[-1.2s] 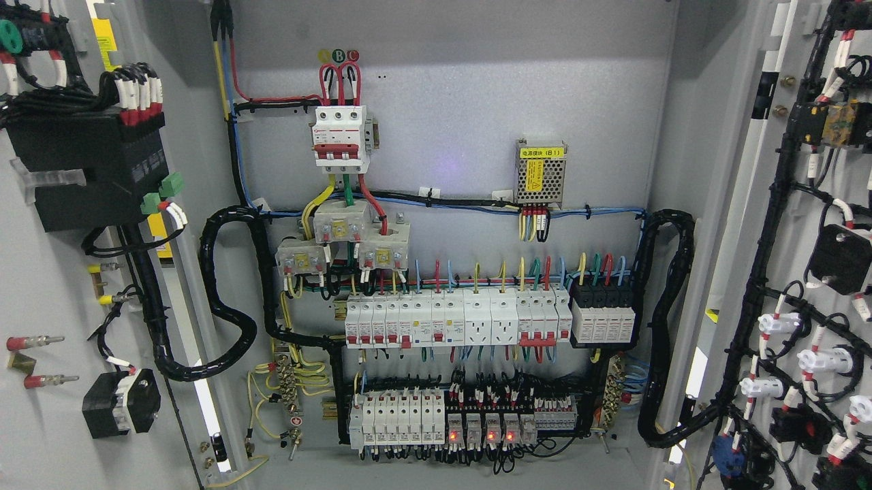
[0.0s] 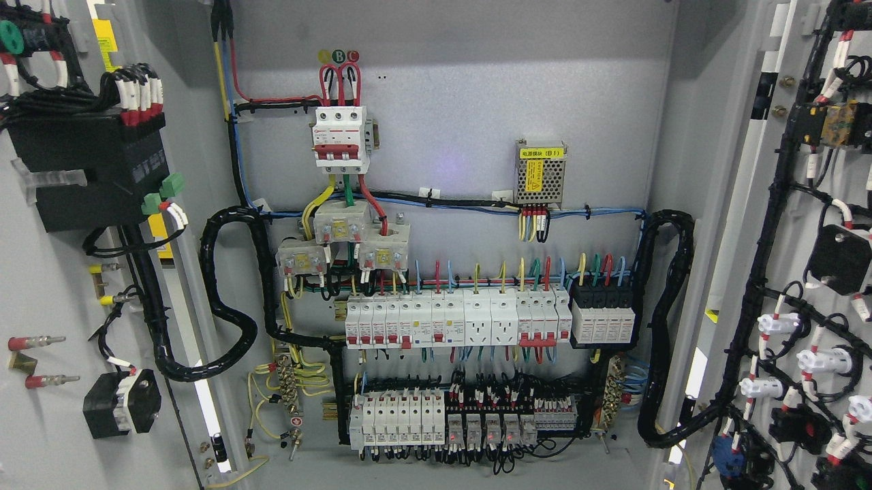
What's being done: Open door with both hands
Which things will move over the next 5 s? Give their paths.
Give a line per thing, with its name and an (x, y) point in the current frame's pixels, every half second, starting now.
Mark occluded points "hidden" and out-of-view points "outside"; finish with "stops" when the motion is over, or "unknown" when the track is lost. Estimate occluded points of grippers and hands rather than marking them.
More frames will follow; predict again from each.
grey cabinet door with black meter: (82, 256) (82, 256) (82, 256) (82, 256) (81, 256) (81, 256) (79, 257) (76, 258) (73, 261) (71, 264) (69, 269)

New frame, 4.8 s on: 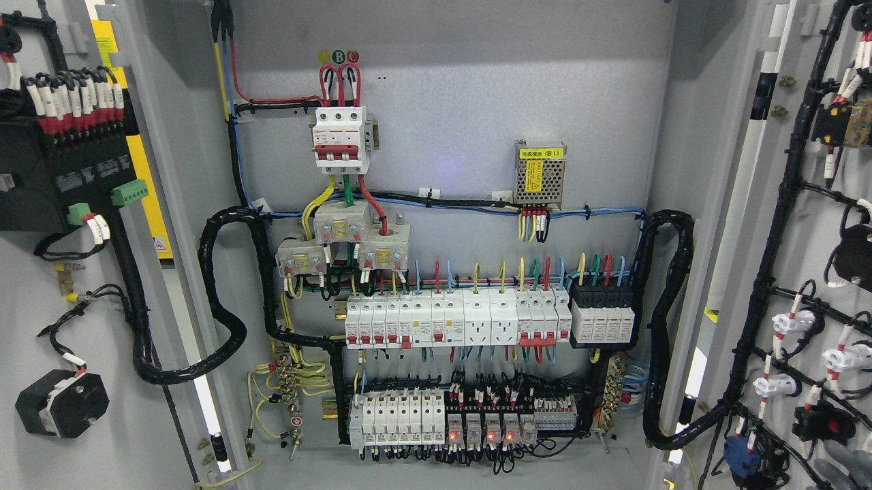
grey cabinet door with black meter: (69, 267) (67, 273) (65, 278) (64, 283) stops

